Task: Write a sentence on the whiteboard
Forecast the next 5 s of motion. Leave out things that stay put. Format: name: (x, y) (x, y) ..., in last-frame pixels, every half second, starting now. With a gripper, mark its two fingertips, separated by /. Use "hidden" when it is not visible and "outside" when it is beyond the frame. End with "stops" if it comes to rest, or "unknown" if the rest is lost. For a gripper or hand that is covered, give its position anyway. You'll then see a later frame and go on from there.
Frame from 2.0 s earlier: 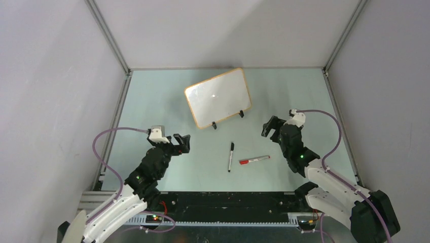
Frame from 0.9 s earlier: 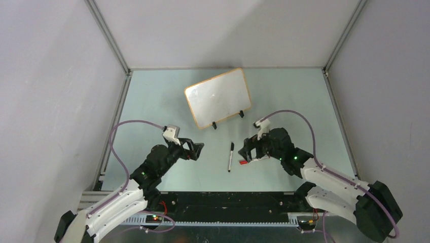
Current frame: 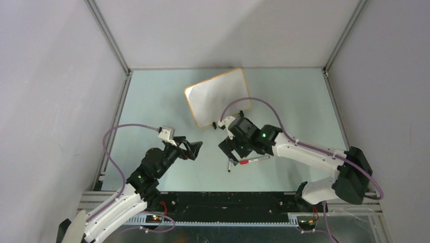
black marker with white barrel: (230, 158) (230, 158) (230, 158) (230, 158) (225, 155) (217, 157) (215, 158) (216, 158) (217, 157) (218, 152) (217, 145)
black marker cap: hidden hidden hidden hidden (218, 143) (209, 145) (206, 148) (208, 147) (208, 145) (207, 142) (203, 136)
robot's left gripper: (186, 137)/(201, 141) (181, 137)/(197, 140) (176, 137)/(193, 139) (176, 138)/(193, 139) (182, 139)/(198, 141) (202, 141)/(210, 140) (209, 142)/(211, 141) (209, 141)/(210, 140) (210, 140)/(211, 140) (208, 135)/(208, 135) (202, 128)/(202, 128)
robot's right gripper: (231, 159)/(244, 145) (219, 155)/(235, 152) (221, 159)/(230, 159) (228, 164)/(231, 164) (228, 161)/(228, 161) (219, 162)/(219, 162) (219, 162)/(219, 162) (221, 162)/(221, 162) (219, 163)/(223, 159) (217, 158)/(230, 149) (211, 147)/(219, 142)

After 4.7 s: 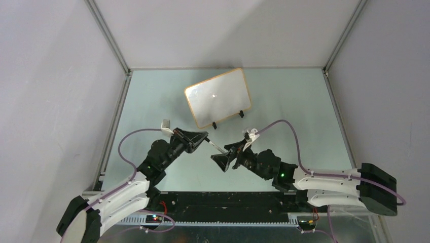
black marker with white barrel: (219, 148) (214, 141) (215, 142) (216, 142) (216, 142) (215, 143) (216, 143) (217, 144) (217, 144) (217, 144) (222, 146)
black marker cap: (206, 139) (200, 134) (201, 134) (201, 134) (201, 134) (200, 135) (201, 135) (202, 136) (202, 136) (202, 136) (195, 134)
robot's left gripper: (206, 133)/(206, 132) (200, 127)/(200, 126) (201, 129)/(201, 128) (201, 128)/(201, 127) (200, 128)/(200, 127) (200, 129)/(200, 128) stops
robot's right gripper: (212, 155)/(224, 146) (211, 144)/(219, 139) (208, 140)/(215, 136) (208, 140)/(213, 137) (206, 139)/(212, 137) (208, 141)/(215, 138) (207, 142)/(212, 139) stops

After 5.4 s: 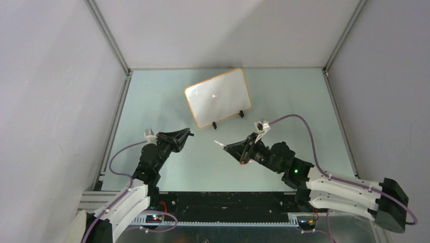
black marker with white barrel: (226, 148) (251, 138) (259, 142) (265, 146) (271, 144) (273, 146) (272, 146) (269, 137) (266, 125) (263, 125) (260, 128)
black marker cap: (190, 134) (195, 146) (192, 154) (197, 158) (210, 159) (226, 159) (231, 162) (235, 159) (238, 156) stops
robot's left gripper: (188, 129)/(188, 129) (193, 140)/(193, 140) (191, 149)/(191, 149) (195, 151)/(196, 151) (214, 150)/(215, 150) (227, 151)/(228, 151) (225, 149)/(230, 151) (208, 138)/(222, 141) (183, 129)/(200, 130) (166, 130)/(183, 128) (158, 113)/(172, 108)
robot's right gripper: (225, 147)/(225, 146) (250, 138)/(251, 137) (256, 139)/(257, 139) (260, 143)/(261, 143) (268, 140)/(269, 141) (270, 143)/(271, 143) (269, 143)/(270, 143) (269, 137)/(271, 137) (265, 121)/(266, 122) (262, 123)/(263, 123) (258, 125)/(259, 125)

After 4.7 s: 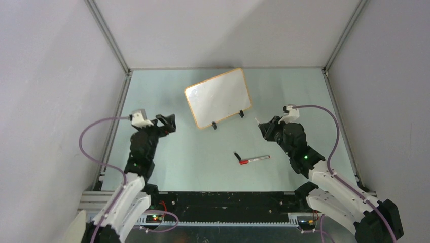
wood-framed whiteboard: (218, 98) (218, 98) (218, 98) (218, 98) (218, 98) (220, 98) (224, 99) (237, 114) (240, 121) stops
robot's left gripper: (157, 119)/(173, 115) (161, 112)/(175, 108) (166, 113)/(178, 109) (176, 100)/(184, 99) (182, 94)/(187, 93) (190, 91)/(191, 91) (197, 93)/(197, 93) (211, 100)/(211, 100) (213, 106)/(213, 106) (212, 106)/(213, 107) (209, 110)/(216, 113)

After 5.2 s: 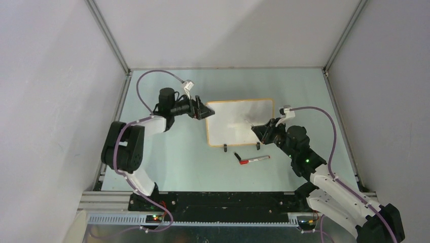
black marker with white barrel: (255, 130) (255, 130) (254, 130) (254, 130) (255, 130) (252, 132) (250, 133) stops
robot's left gripper: (206, 108)/(214, 112) (195, 106)/(207, 110) (174, 109)/(191, 107) (157, 95)/(174, 86) (158, 88)/(175, 78) (168, 88)/(184, 80) (171, 94)/(188, 87) (172, 109)/(188, 101) (178, 110)/(194, 105) (177, 110)/(193, 106) (182, 110)/(197, 106)

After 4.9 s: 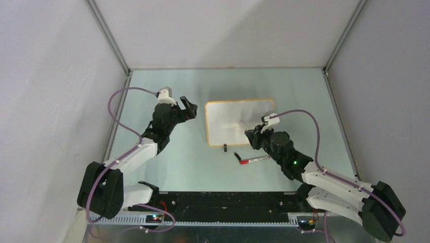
robot's left gripper: (180, 110)/(196, 106) (190, 108)/(203, 107) (191, 100)/(206, 100) (181, 87)/(196, 85) (191, 102)/(202, 104) (203, 99)/(208, 101) (207, 99)/(211, 100) (211, 102)/(213, 103) (214, 105)/(216, 106) (215, 101)/(217, 102) (213, 101)/(218, 105)

